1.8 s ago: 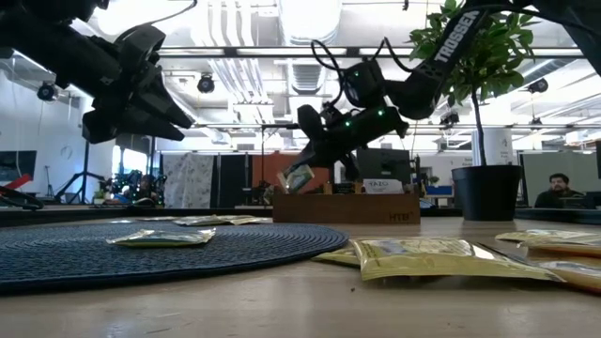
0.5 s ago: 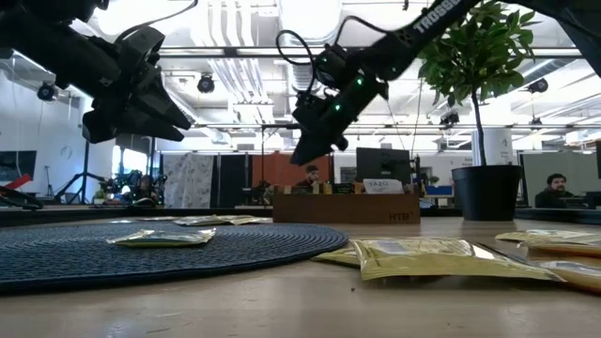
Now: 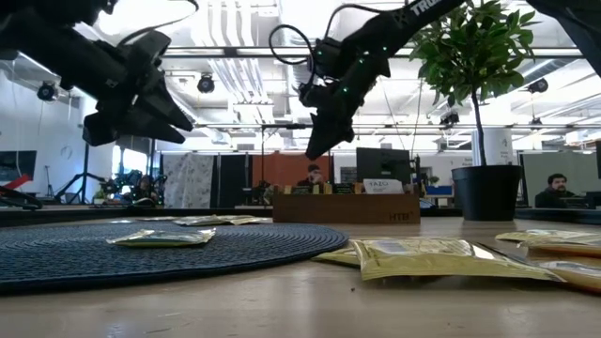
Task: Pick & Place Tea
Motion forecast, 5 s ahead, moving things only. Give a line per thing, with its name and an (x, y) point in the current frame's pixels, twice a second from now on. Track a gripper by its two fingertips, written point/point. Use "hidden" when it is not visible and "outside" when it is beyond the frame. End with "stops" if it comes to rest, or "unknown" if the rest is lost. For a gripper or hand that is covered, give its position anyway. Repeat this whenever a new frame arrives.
yellow tea packet: (162, 238) (162, 238) (162, 238) (162, 238) (162, 238) (163, 237) (169, 230) (180, 226) (185, 222) (205, 195) (260, 152)
robot's left gripper: (184, 140)/(192, 129) (187, 156)/(195, 146) (178, 153)/(182, 140) (137, 127)/(134, 110) (106, 156)/(98, 138) (116, 231)/(116, 221) (135, 247)/(140, 239) (138, 250)/(144, 243) (151, 245)/(158, 238) (160, 212)/(166, 201) (185, 91)/(192, 74)
robot's right gripper: (305, 157)/(308, 159) (299, 145)/(301, 149) (290, 138)/(293, 145) (252, 148)/(257, 156) (243, 174)/(250, 184) (224, 184)/(232, 194) (213, 193)/(225, 209) (211, 201)/(227, 217) (201, 196)/(213, 210) (213, 195)/(214, 195) (269, 104)/(269, 104)

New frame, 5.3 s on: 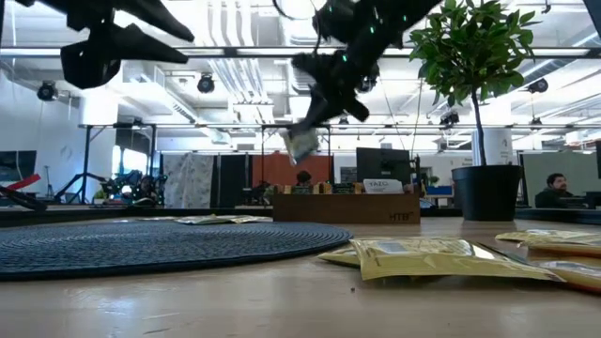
yellow tea packet: (300, 144) (304, 166) (303, 172) (302, 177) (296, 186) (294, 187) (295, 196) (295, 201) stops
robot's left gripper: (188, 57)/(195, 38) (194, 81)/(202, 68) (205, 103)/(214, 94) (208, 104)/(217, 95) (208, 104)/(217, 96) (208, 105)/(217, 96) (207, 107)/(216, 99) (206, 108)/(215, 100) (205, 108)/(214, 101) (184, 145)/(194, 138) (183, 166)/(192, 158)
robot's right gripper: (302, 129)/(302, 129) (304, 151)/(304, 151) (306, 160)/(306, 160) (309, 167)/(309, 167) (295, 176)/(295, 176) (300, 178)/(300, 178) (302, 193)/(303, 193) (298, 184)/(303, 187) (292, 159)/(297, 161) (289, 156)/(291, 160) (264, 138)/(270, 147)

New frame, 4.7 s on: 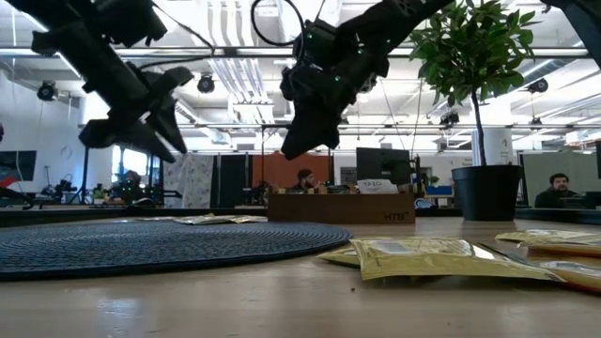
yellow tea packet: (203, 221) (203, 221) (205, 221) (205, 222) (202, 223) (204, 223) (207, 223) (208, 223) (217, 221) (230, 218) (236, 197)
yellow tea packet: (246, 220) (246, 220) (245, 219) (241, 219) (237, 220) (240, 220) (244, 221) (244, 221) (251, 221) (263, 221) (268, 222)
round blue woven placemat: (154, 248) (154, 248) (156, 250) (160, 257) (162, 261) (166, 264) (171, 269) (172, 269) (175, 272) (180, 275) (182, 277)
yellow tea packet: (441, 259) (441, 259) (449, 260) (470, 263) (487, 266) (502, 269) (520, 271) (521, 271) (529, 274) (543, 278) (548, 280)
yellow tea packet: (366, 256) (366, 256) (370, 257) (380, 260) (389, 262) (403, 264) (424, 266) (425, 267) (438, 269) (459, 272) (468, 273)
robot's left gripper: (174, 161)/(185, 153) (177, 183)/(186, 176) (203, 218)/(213, 214) (202, 213)/(210, 205) (163, 201)/(173, 196) (160, 225)/(171, 220) (174, 218)/(185, 212) (168, 221)/(179, 215) (187, 226)/(198, 219) (201, 229)/(212, 221) (216, 214)/(227, 205)
robot's right gripper: (283, 152)/(286, 157) (260, 135)/(266, 144) (260, 136)/(266, 144) (261, 137)/(267, 146) (258, 149)/(266, 160) (242, 190)/(253, 203) (238, 199)/(249, 212) (239, 205)/(250, 218) (240, 208)/(250, 219) (240, 207)/(249, 217) (244, 211)/(244, 211)

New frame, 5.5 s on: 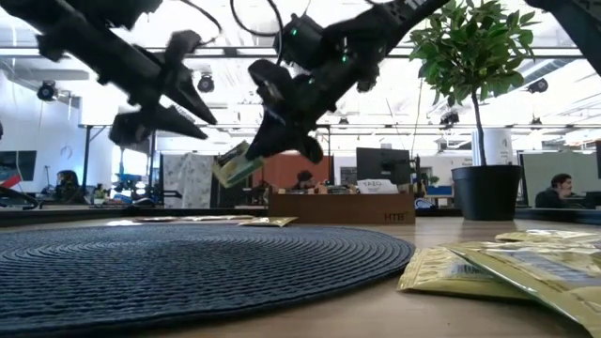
yellow tea packet: (238, 164) (239, 96) (231, 67) (236, 44) (240, 26) (240, 26) (240, 24) (241, 27) (242, 35) (242, 45) (247, 56)
robot's left gripper: (207, 135)/(216, 123) (199, 124)/(208, 112) (208, 89)/(213, 76) (205, 45)/(204, 29) (211, 44)/(213, 29) (222, 48)/(225, 34) (236, 49)/(239, 35) (243, 46)/(243, 45) (242, 53)/(242, 53) (239, 67)/(239, 67) (240, 73)/(240, 73)
robot's right gripper: (249, 159)/(249, 159) (246, 94)/(247, 94) (241, 63)/(241, 63) (246, 22)/(246, 22) (251, 27)/(251, 27) (251, 26)/(251, 26) (250, 24)/(250, 24) (251, 28)/(251, 28) (253, 33)/(253, 33) (268, 41)/(270, 50) (272, 27)/(274, 39)

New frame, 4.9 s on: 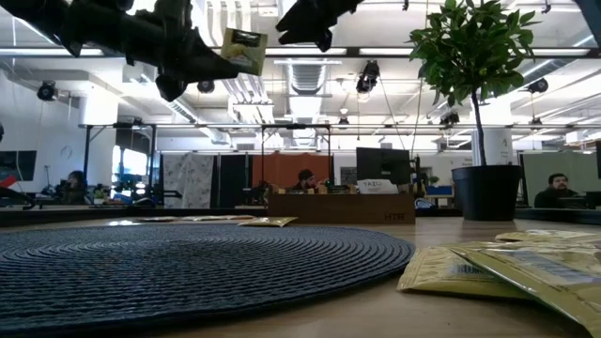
yellow tea packet: (243, 52) (261, 73) (277, 69) (281, 69) (283, 81) (290, 111) (293, 136) (296, 161) (297, 189) (295, 188) (297, 193)
robot's left gripper: (238, 73)/(238, 73) (252, 95)/(252, 95) (271, 87)/(271, 87) (273, 88)/(273, 88) (271, 92)/(272, 90) (248, 128)/(255, 122) (240, 131)/(247, 123) (238, 133)/(246, 125) (238, 133)/(245, 125) (236, 136)/(243, 128) (233, 140)/(241, 133)
robot's right gripper: (276, 28)/(278, 40) (271, 31)/(272, 45) (273, 36)/(274, 51) (279, 46)/(279, 56) (283, 72)/(283, 72) (291, 98)/(291, 98) (296, 155)/(296, 155) (298, 170)/(298, 170) (298, 188)/(298, 188) (298, 187)/(299, 187) (292, 183)/(293, 183)

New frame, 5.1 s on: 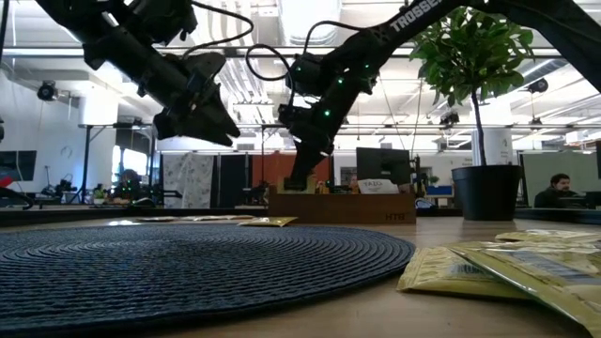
orange tea packet: (157, 219) (157, 219) (157, 219) (157, 219) (157, 219) (159, 219) (168, 219) (177, 220) (183, 220) (187, 220) (191, 221)
robot's left gripper: (231, 144)/(239, 136) (231, 145)/(238, 137) (218, 133)/(225, 124) (156, 160)/(168, 156) (160, 196)/(173, 193) (150, 216)/(163, 214) (160, 219)/(174, 215) (186, 199)/(199, 193) (175, 208)/(187, 204) (170, 223)/(182, 219) (172, 224)/(185, 218)
robot's right gripper: (291, 181)/(292, 180) (287, 162)/(288, 163) (290, 141)/(290, 142) (251, 124)/(252, 126) (245, 119)/(247, 122) (230, 119)/(233, 122) (231, 130)/(233, 133) (231, 133)/(234, 136) (231, 144)/(234, 147) (235, 157)/(238, 160) (239, 167)/(243, 171)

